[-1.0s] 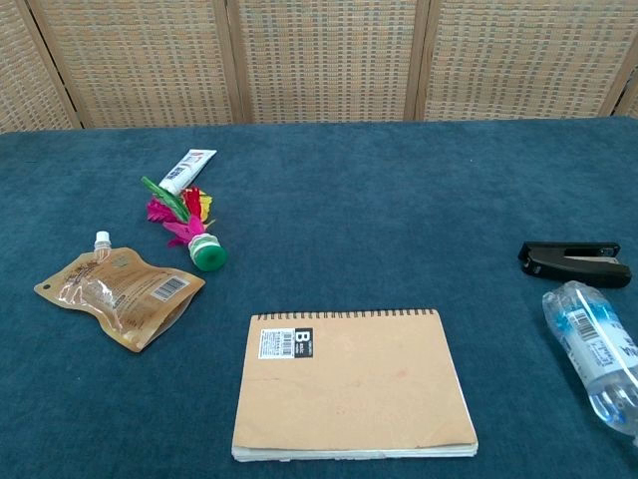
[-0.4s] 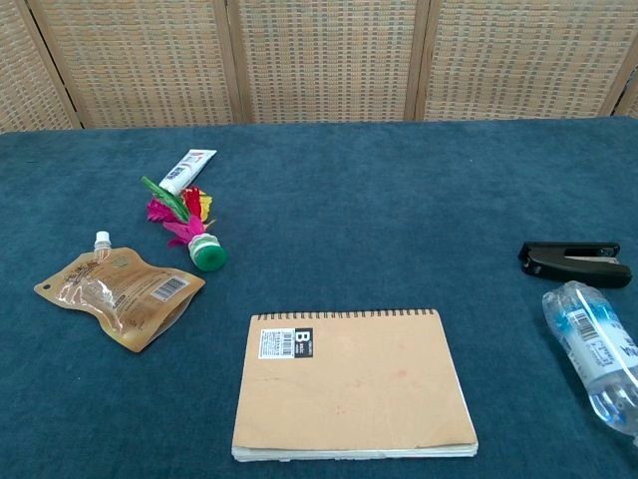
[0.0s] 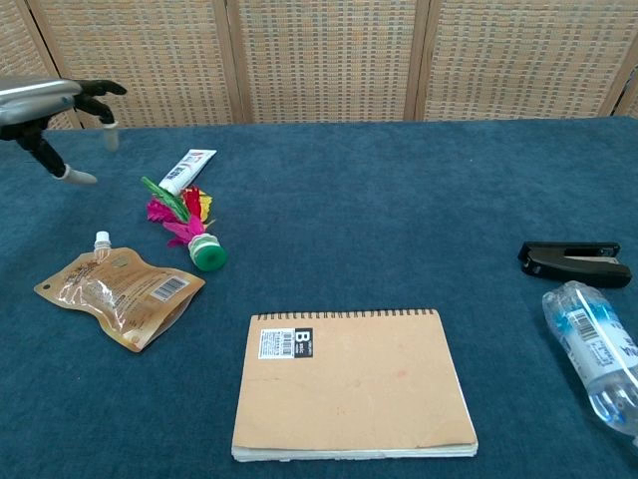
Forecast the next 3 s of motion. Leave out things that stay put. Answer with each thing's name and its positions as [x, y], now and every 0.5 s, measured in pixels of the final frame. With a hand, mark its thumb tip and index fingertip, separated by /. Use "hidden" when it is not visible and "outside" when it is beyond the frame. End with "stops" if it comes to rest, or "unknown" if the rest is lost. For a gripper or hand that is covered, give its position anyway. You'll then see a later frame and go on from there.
colorful feather shuttlecock: [189, 223] [189, 223] [189, 223] [188, 222] [191, 216] [169, 153] [184, 183]
five-fingered robot hand: [95, 181]/[113, 149] [166, 196]/[181, 176] [153, 201]/[166, 184] [159, 194]/[163, 187] [159, 185]/[162, 180] [155, 116]/[159, 110] [169, 141]/[175, 136]

